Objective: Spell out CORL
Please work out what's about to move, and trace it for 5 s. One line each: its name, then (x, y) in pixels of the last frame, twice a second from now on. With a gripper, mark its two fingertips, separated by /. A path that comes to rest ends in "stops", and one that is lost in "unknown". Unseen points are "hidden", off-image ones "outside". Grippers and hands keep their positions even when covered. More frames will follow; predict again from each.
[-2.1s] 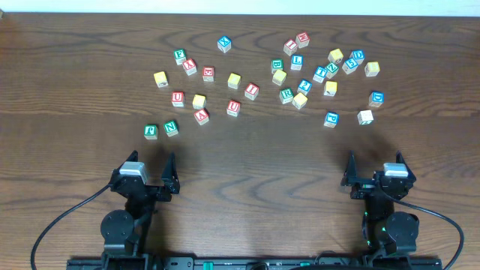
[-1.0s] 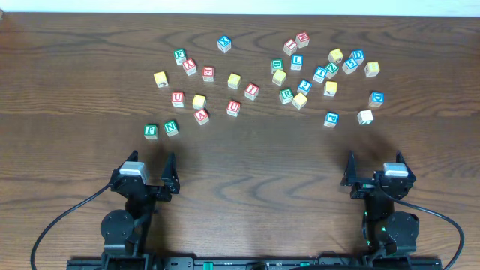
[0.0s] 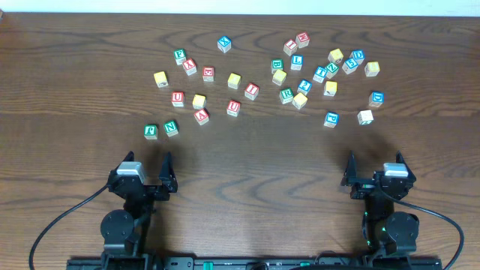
robot's left gripper: (134, 153)/(168, 153) (132, 153)/(171, 154) (135, 126)/(174, 127) (146, 88)/(184, 90) (140, 79)/(180, 85) (139, 74)/(178, 80) (179, 70)/(212, 78) (181, 86)/(213, 91) (181, 89)/(214, 92) (188, 97)/(212, 100) (191, 94)/(212, 97)

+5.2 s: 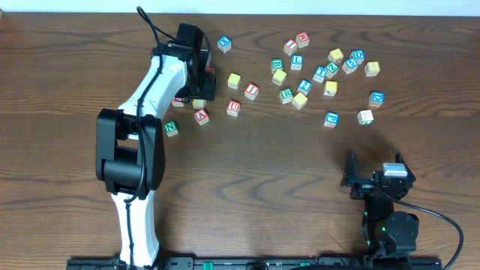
robot's left gripper: (192, 92)/(212, 95) (189, 90)/(209, 94) (191, 94)/(209, 97) (191, 98)/(207, 101) (191, 102)/(207, 105) (193, 100)/(206, 102) (195, 100)/(203, 102) (194, 97)/(202, 98) (178, 86)/(188, 87) (209, 133)/(219, 135) (215, 148)/(224, 148)

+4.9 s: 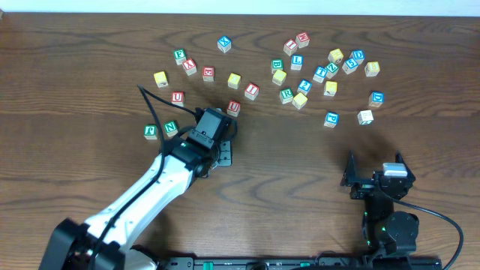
robot's left gripper: (214, 148)/(223, 148) (214, 154)/(223, 154) (219, 144)/(228, 144) (217, 149)/(226, 150) (217, 148)/(226, 149) (217, 150)/(226, 151) (218, 148)/(227, 149) (218, 146)/(228, 148) (216, 145)/(231, 147) (218, 132)/(240, 136) (213, 95)/(246, 105)

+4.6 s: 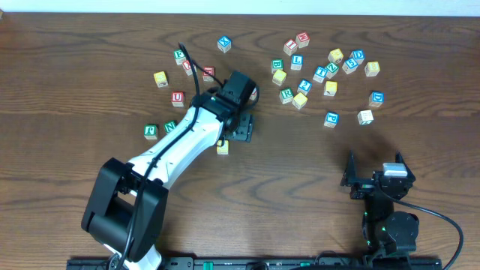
robot's left gripper: (220, 126)/(244, 131) (205, 86)/(239, 95) (214, 72)/(244, 84) (217, 72)/(246, 84) (221, 67)/(248, 78) (224, 74)/(245, 83) (228, 76)/(240, 81) (230, 78)/(237, 81) (228, 80)/(235, 83) (223, 62)/(232, 66) (229, 86)/(238, 90)

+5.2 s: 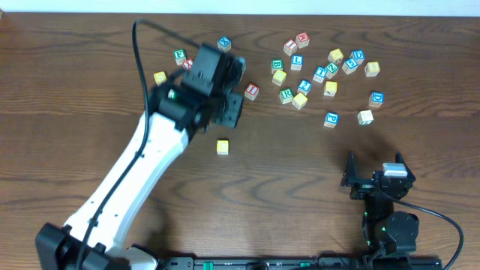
robot's left gripper: (227, 99)/(236, 102) (239, 140)/(248, 142) (248, 144)/(257, 145) (241, 143)/(249, 144) (239, 144)/(247, 144) (238, 146)/(246, 147) stops

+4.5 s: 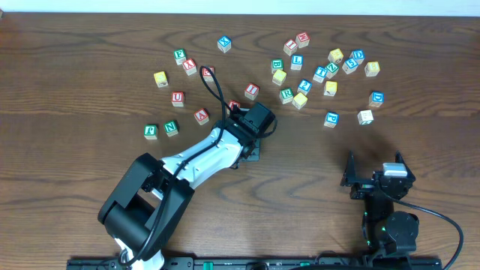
robot's left gripper: (236, 147)/(244, 148) (236, 147)/(244, 148) (233, 149)/(246, 150) (231, 149)/(246, 151) (233, 145)/(248, 147) (234, 132)/(253, 135) (217, 120)/(244, 125) (156, 115)/(186, 117) (125, 113)/(156, 112) (119, 113)/(159, 111) (119, 113)/(159, 111)
robot's right gripper: (352, 152)/(394, 152) (352, 152)/(394, 152) (352, 152)/(394, 152) (352, 152)/(394, 152) (352, 152)/(394, 152) (352, 152)/(394, 152) (352, 152)/(394, 152) (352, 152)/(394, 152) (343, 151)/(384, 147) (323, 94)/(361, 80) (286, 75)/(316, 67)

